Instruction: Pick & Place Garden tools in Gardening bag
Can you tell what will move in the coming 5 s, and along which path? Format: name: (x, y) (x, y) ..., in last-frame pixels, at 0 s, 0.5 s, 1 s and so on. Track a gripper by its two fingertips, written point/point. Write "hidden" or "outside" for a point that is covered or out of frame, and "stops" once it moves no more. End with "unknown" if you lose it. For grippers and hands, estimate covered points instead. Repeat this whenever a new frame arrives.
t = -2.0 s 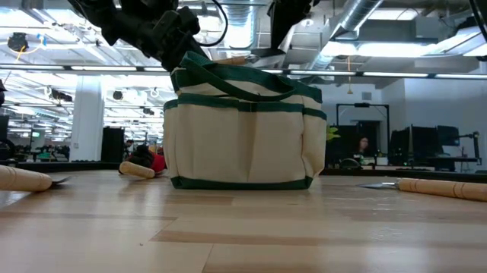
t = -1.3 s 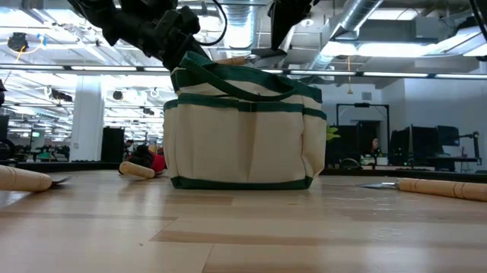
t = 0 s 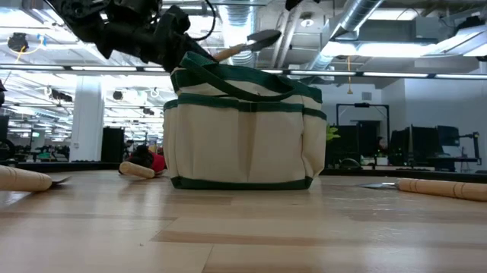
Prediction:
wooden-handled garden trowel: (242, 47) (242, 21) (240, 20) (240, 20) (240, 20) (240, 18) (240, 16) (242, 16) (254, 22) (280, 37) (295, 50)
robot's left gripper: (220, 67)/(219, 65) (222, 47)/(222, 44) (223, 43)/(222, 40) (223, 44)/(222, 40) (223, 43)/(222, 39) (224, 39)/(223, 36) (225, 39)/(224, 36) (225, 40)/(224, 34) (224, 44)/(223, 38) (223, 50)/(222, 41) (222, 55)/(221, 46)
robot's right gripper: (287, 7)/(287, 8) (291, 21)/(291, 22) (277, 18)/(278, 22) (264, 10)/(268, 22) outside/(269, 7) outside/(269, 3) outside/(269, 1) (269, 1)/(269, 1) (279, 2)/(279, 2) (296, 23)/(296, 23) outside

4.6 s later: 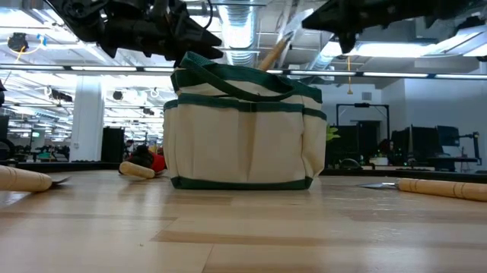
wooden-handled garden trowel: (286, 41) (297, 53) (307, 65) (316, 77) (319, 90) (320, 101) (323, 95) stops
beige and green gardening bag: (245, 125) (245, 125) (245, 125) (246, 125) (252, 125) (259, 124) (256, 125) stops
robot's left gripper: (222, 54)/(221, 43) (222, 55)/(221, 46) (222, 55)/(221, 46) (222, 56)/(221, 46) (222, 56)/(221, 46) (222, 56)/(221, 46) (222, 56)/(221, 47) (222, 56)/(221, 47) (217, 46)/(216, 36) (178, 20)/(176, 14) (165, 84)/(166, 83)
robot's right gripper: (302, 20)/(302, 20) outside (325, 13)/(325, 13) (316, 49)/(316, 49) (322, 60)/(322, 60) (316, 85)/(316, 85) (323, 60)/(322, 62) (325, 29)/(322, 38) (333, 22)/(332, 26) (342, 18)/(342, 18) (344, 7)/(344, 7)

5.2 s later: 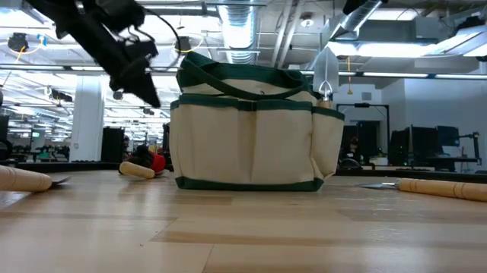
red and black glove: (146, 161) (146, 161) (146, 161) (146, 162) (147, 148) (160, 69) (180, 35) (206, 15) (220, 25) (225, 49) (230, 73)
robot's left gripper: (156, 109)/(159, 109) (145, 123)/(143, 127) (148, 143)/(147, 150) (142, 157)/(142, 161) (147, 129)/(147, 129) (149, 52)/(149, 52) (166, 4)/(166, 3) outside (220, 3)/(219, 3) (234, 42)/(234, 41) (239, 70)/(239, 70)

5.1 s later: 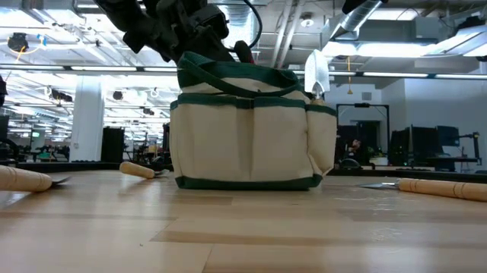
red and black glove: (231, 77) (227, 82) (224, 91) hidden hidden hidden hidden hidden hidden hidden hidden
robot's left gripper: (240, 73)/(240, 72) (235, 77)/(235, 77) (231, 87)/(231, 86) (240, 81)/(237, 68) outside outside (175, 55)/(175, 55) (174, 70)/(174, 70) (175, 118)/(176, 116) (158, 137)/(160, 132) (139, 148)/(144, 140)
robot's right gripper: (344, 10)/(344, 10) (344, 10)/(344, 10) (344, 10)/(344, 10) (346, 12)/(346, 12) (346, 12)/(346, 12) (345, 13)/(345, 14) (335, 22)/(335, 22) (335, 22)/(335, 22) (334, 29)/(334, 29) (335, 33)/(335, 33) (335, 34)/(335, 34)

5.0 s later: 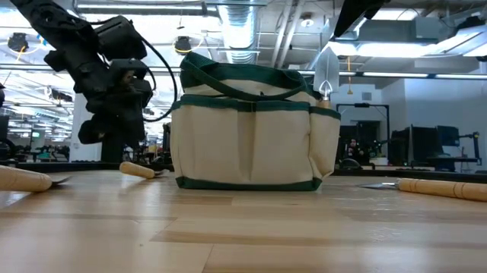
wooden-handled garden trowel: (145, 171) (145, 173) (156, 174) stops
robot's left gripper: (139, 148)/(144, 140) (128, 176)/(139, 166) (146, 181)/(157, 170) (171, 110)/(173, 99) (143, 135)/(142, 134) (139, 138)/(138, 139) (122, 157)/(122, 157) (119, 169)/(119, 169) (116, 172)/(113, 177) (119, 167)/(115, 174) (127, 159)/(124, 166)

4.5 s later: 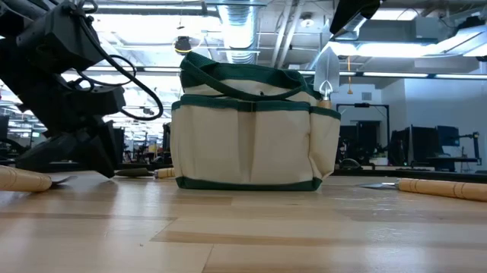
robot's left gripper: (119, 167)/(115, 174) (127, 159)/(124, 166) (127, 168)/(126, 175) (130, 171)/(128, 176) (130, 171)/(129, 177) (136, 170)/(135, 175) (157, 159)/(157, 159) (157, 126)/(157, 126) (154, 129)/(154, 129) (172, 148)/(171, 148) (171, 154)/(164, 156)
robot's right gripper: (331, 30)/(331, 30) (330, 29)/(330, 29) (330, 29)/(330, 29) (330, 29)/(330, 29) (329, 29)/(329, 29) (328, 28)/(328, 28) (329, 27)/(329, 27) (288, 31)/(288, 31) (263, 37)/(263, 37) (275, 44)/(275, 44) (279, 47)/(279, 47)

